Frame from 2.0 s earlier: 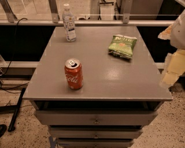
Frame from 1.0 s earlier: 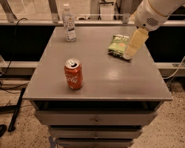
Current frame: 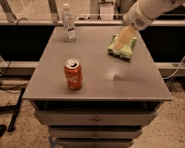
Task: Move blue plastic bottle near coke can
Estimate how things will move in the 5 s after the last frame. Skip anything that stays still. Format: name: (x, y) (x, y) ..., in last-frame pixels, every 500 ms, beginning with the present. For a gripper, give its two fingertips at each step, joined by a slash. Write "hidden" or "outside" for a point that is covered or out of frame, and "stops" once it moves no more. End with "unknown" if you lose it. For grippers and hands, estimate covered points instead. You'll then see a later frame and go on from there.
clear plastic water bottle: (69, 24) (69, 24) (69, 24) (69, 24) (69, 24) (69, 24) (69, 24) (69, 24) (70, 23) (71, 21) (76, 23)
robot gripper with yellow fingers: (114, 51)/(122, 19) (103, 42)/(116, 18) (94, 38)/(106, 17) (85, 35)/(95, 17) (75, 33)/(85, 17) (66, 30)/(75, 16) (60, 29)/(68, 16) (61, 27)/(67, 17) (62, 25)/(65, 18) (64, 22)/(65, 17) (68, 24)/(70, 18)

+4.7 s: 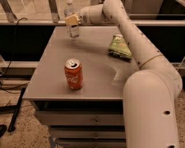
clear plastic water bottle: (72, 20) (78, 24) (79, 25) (83, 28) (88, 31) (93, 38) (97, 45) (97, 51) (96, 57) (95, 60) (93, 63)
robot gripper with yellow fingers: (64, 21)/(66, 15) (70, 26)/(72, 20) (71, 27)/(74, 21) (76, 30)/(78, 23) (81, 34)/(84, 26) (86, 41)/(89, 32) (92, 49)/(94, 39) (91, 55)/(93, 45) (91, 61)/(92, 50) (89, 65)/(91, 53) (88, 70)/(89, 53)

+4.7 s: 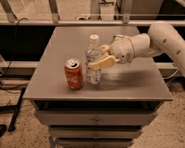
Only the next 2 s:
robot gripper with yellow fingers: (88, 66)/(90, 55) (88, 72)/(89, 53) (95, 76)/(91, 48) (107, 71)/(99, 37) (124, 52)/(117, 17)

